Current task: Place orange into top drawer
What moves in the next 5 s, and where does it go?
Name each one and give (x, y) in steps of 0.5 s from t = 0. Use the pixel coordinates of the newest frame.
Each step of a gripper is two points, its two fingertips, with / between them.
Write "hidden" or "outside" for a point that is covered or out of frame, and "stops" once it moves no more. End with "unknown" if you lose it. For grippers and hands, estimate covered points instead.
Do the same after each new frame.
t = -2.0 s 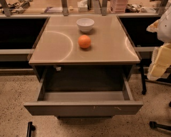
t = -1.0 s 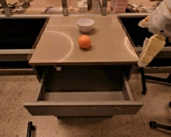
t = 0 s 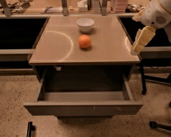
orange: (84, 41) (84, 41) (84, 41) (84, 41) (84, 41) (84, 41) (84, 41) (84, 41) (84, 41) (84, 39) (86, 38)
robot gripper with yellow fingers: (133, 53)/(133, 18) (126, 48)/(128, 16) (116, 43)/(117, 15) (111, 42)/(112, 16) (108, 43)/(110, 18) (101, 46)/(103, 24) (94, 47)/(96, 26) (89, 48)/(91, 30) (84, 49)/(85, 33) (82, 46)/(84, 34) (85, 45)/(87, 34)

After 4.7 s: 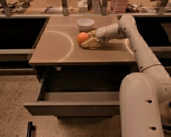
orange: (83, 39) (88, 37) (92, 36) (98, 33) (100, 34) (99, 39) (102, 46) (103, 57) (100, 66) (100, 70) (98, 76)
robot gripper with yellow fingers: (82, 45)/(84, 35) (86, 45)/(88, 33) (90, 44)/(93, 32) (95, 42)/(98, 28) (97, 43)/(101, 30) (96, 49)/(100, 35) (97, 55)/(103, 42) (97, 65)/(104, 53) (94, 74)/(101, 63) (93, 77)/(100, 67) (92, 82)/(99, 74)

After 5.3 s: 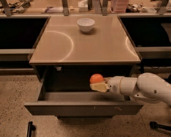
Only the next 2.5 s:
orange: (97, 81) (96, 84) (96, 86) (96, 88) (93, 92) (92, 96)
robot gripper with yellow fingers: (91, 86)/(97, 79) (91, 89)/(97, 83) (91, 91)/(97, 85) (90, 91)/(97, 85) (89, 93)/(97, 87) (88, 94)/(97, 89)

